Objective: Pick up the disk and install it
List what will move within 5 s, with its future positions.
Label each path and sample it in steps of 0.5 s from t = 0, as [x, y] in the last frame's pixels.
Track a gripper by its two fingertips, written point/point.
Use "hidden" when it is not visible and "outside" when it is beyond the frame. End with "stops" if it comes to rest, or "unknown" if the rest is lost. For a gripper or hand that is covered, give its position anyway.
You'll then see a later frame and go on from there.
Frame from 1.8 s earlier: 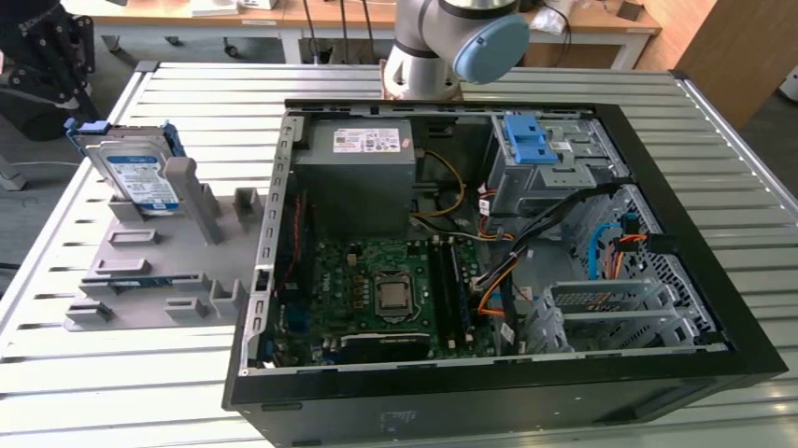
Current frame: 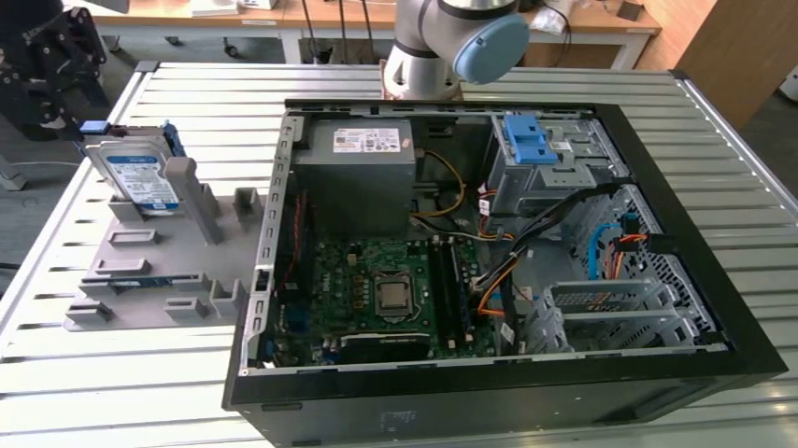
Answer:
gripper: [101, 110]/[77, 140] [102, 114]/[77, 145] [103, 116]/[80, 147] [105, 117]/[82, 148] [108, 121]/[87, 151] [108, 127]/[90, 152] [110, 130]/[92, 155] [110, 131]/[93, 157] [110, 131]/[93, 157] stops

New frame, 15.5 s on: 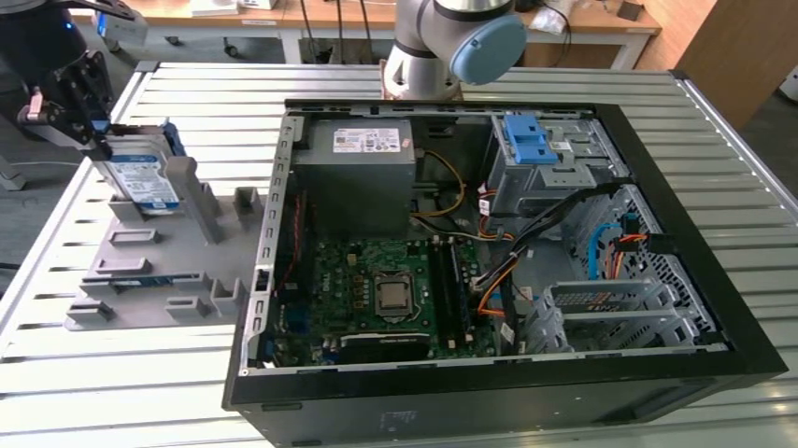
hard disk in blue caddy: [135, 167] [134, 165] [133, 164] [133, 164] [132, 162] [131, 159] [129, 155] [127, 151] [124, 147] [123, 144] [121, 140]
gripper: [110, 144]/[102, 159] [109, 142]/[101, 157] [109, 142]/[100, 156] [109, 142]/[100, 156] [107, 139]/[98, 153] [104, 135]/[96, 149] [101, 130]/[93, 145] [99, 126]/[89, 140] [96, 121]/[86, 136] [93, 117]/[83, 132] [90, 113]/[81, 128]

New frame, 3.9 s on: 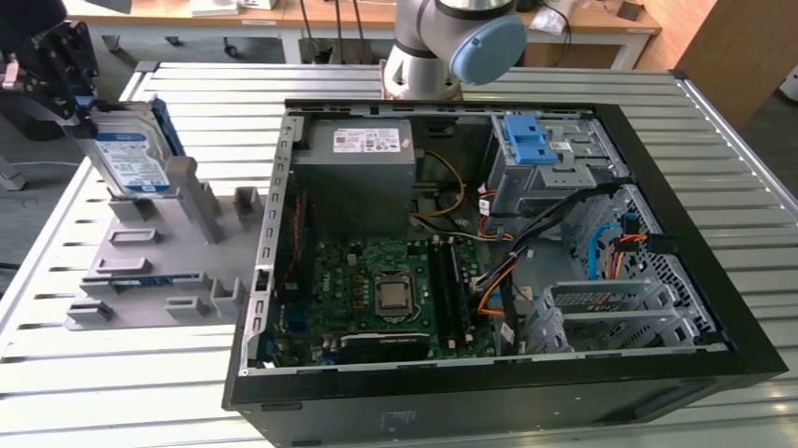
hard disk in blue caddy: [125, 148] [123, 145] [121, 141] [119, 137] [118, 134] [116, 130] [114, 126] [113, 124] [112, 121] [110, 118] [108, 116]
gripper: [96, 122]/[87, 137] [93, 118]/[84, 132] [91, 114]/[81, 128] [88, 110]/[78, 124] [85, 105]/[75, 120] [83, 102]/[73, 116] [81, 98]/[70, 113] [79, 95]/[68, 109] [77, 92]/[66, 106] [75, 89]/[64, 103] [73, 85]/[62, 100]

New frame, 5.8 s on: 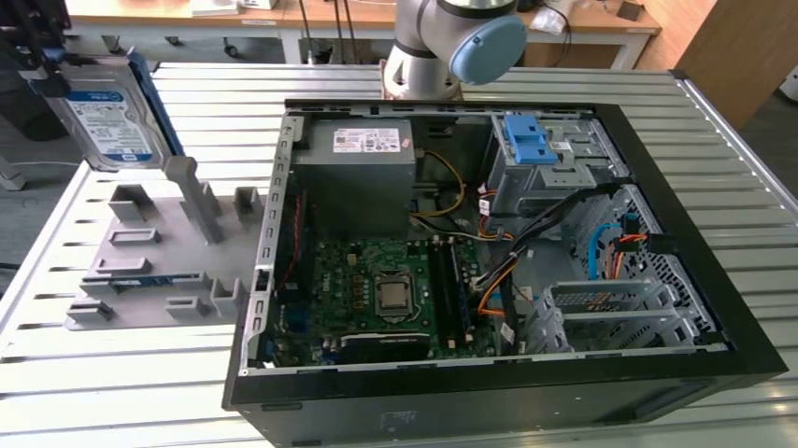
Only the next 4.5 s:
hard disk in blue caddy: [106, 111] [105, 108] [104, 105] [102, 103] [101, 100] [100, 97] [98, 94] [97, 91] [95, 88] [94, 85]
gripper: [70, 80]/[58, 95] [68, 77]/[56, 92] [66, 75]/[54, 89] [64, 72]/[52, 86] [62, 68]/[50, 83] [60, 65]/[48, 79] [58, 62]/[46, 76] [56, 58]/[43, 72] [53, 55]/[41, 69] [51, 51]/[38, 65]

